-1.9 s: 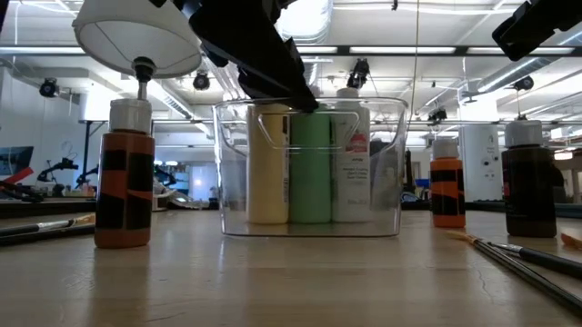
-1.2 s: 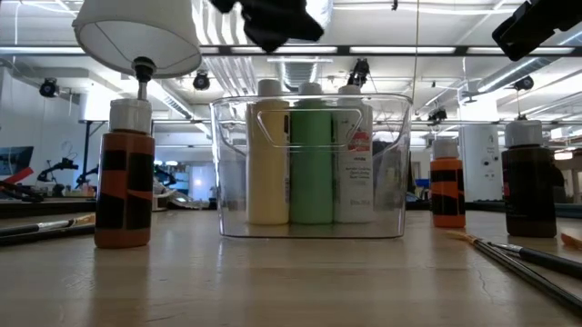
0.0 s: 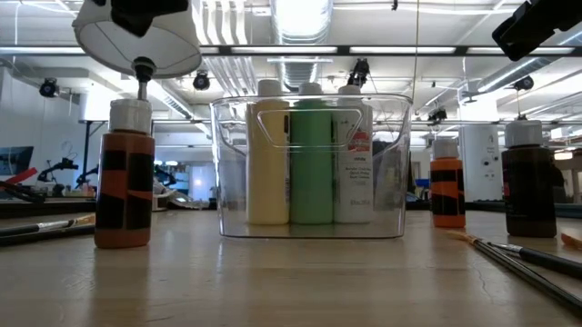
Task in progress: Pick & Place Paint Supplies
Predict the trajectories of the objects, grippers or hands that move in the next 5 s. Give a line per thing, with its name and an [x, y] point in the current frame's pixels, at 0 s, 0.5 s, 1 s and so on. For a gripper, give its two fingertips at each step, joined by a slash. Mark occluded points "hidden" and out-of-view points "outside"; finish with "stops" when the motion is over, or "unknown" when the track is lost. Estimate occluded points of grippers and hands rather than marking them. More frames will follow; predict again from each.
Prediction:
small brown paint bottle with black tape: [125, 174] [125, 174] [125, 174] [125, 174] [125, 174] [125, 174] [125, 174] [125, 174] [127, 174] [128, 174] [133, 138]
robot's left gripper: [186, 3]/outside [171, 3]/outside outside [85, 5]/outside [110, 23]/outside [125, 70]/[75, 46] [141, 107]/[100, 90] [154, 130]/[119, 119] [155, 134]/[125, 127] [151, 131]/[133, 128] [155, 104]/[136, 97]

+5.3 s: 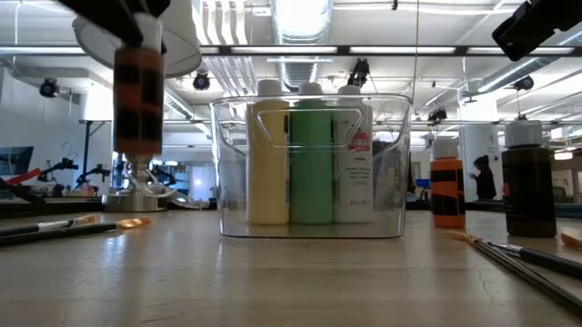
small brown paint bottle with black tape: [139, 85] [227, 0] [291, 0] [311, 26] [303, 81] [283, 138] [274, 167] [268, 177] stops
robot's left gripper: [161, 52]/[143, 41] outside outside outside [312, 50]/[315, 43] [286, 110]/[291, 107] [275, 138]/[281, 136] [273, 144]/[280, 141] [273, 149]/[280, 146] [274, 149]/[280, 146] [270, 136]/[276, 132]

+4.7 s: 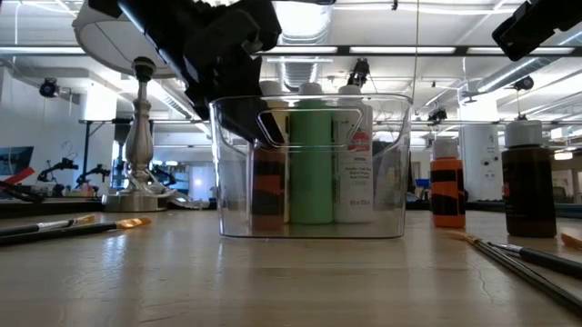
robot's left gripper: [273, 149]/[281, 145] [266, 121]/[271, 115] [261, 67]/[263, 56] outside outside outside outside outside outside outside [8, 86]/outside

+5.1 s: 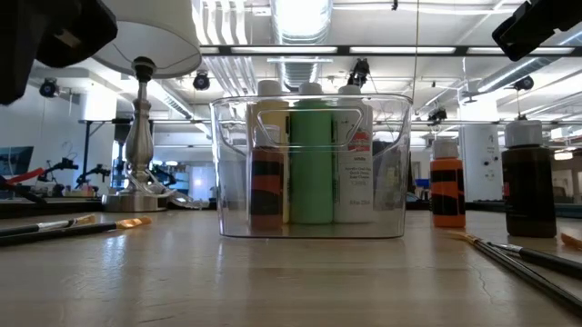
small magenta paint bottle with black tape: hidden hidden hidden hidden [27, 0] [255, 0] [262, 29] [256, 85] [255, 125] [257, 144] [255, 170]
robot's left gripper: [7, 94]/outside [11, 88]/outside outside outside outside outside outside [259, 52]/[259, 43] [259, 91]/[259, 82] [258, 116]/[259, 108] [260, 135]/[261, 128]

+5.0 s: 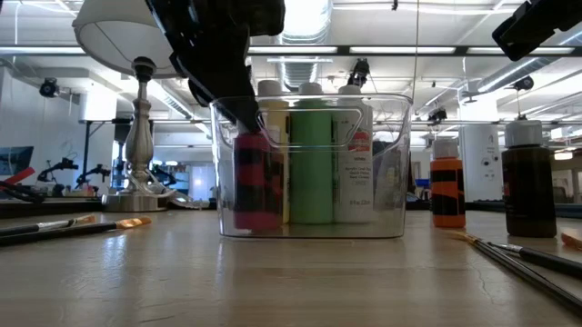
robot's left gripper: [260, 135]/[261, 128] [262, 140]/[263, 133] [260, 140]/[260, 129] [249, 90]/[244, 63] outside outside outside [181, 30]/[163, 13] [179, 51]/[162, 35] [180, 47]/[163, 31] [180, 45]/[164, 29]
robot's right gripper: [503, 40]/[503, 40] [503, 40]/[503, 40] [504, 40]/[503, 40] [504, 40]/[503, 40] [503, 40]/[503, 40] [501, 37]/[501, 37] outside [443, 62]/[443, 64] [437, 112]/[444, 118] [437, 144]/[443, 149] [431, 150]/[440, 155]

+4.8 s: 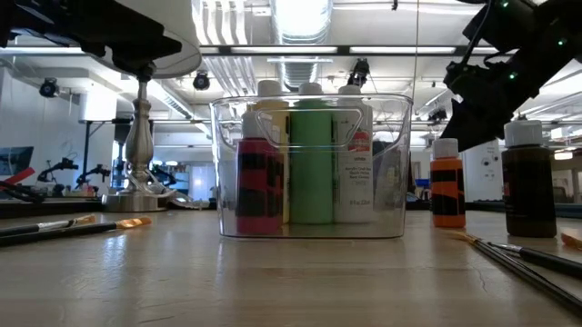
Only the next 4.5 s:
small gray paint bottle with black tape: hidden hidden hidden hidden [427, 152] [419, 68] [406, 12] [350, 4] [332, 65] [328, 112]
robot's right gripper: [435, 150]/[443, 155] [430, 155]/[436, 161] [432, 166]/[437, 169] [431, 165]/[435, 167] [415, 134]/[418, 137] [411, 43]/[409, 53] outside outside [329, 23]/[335, 33] [324, 78]/[331, 85]

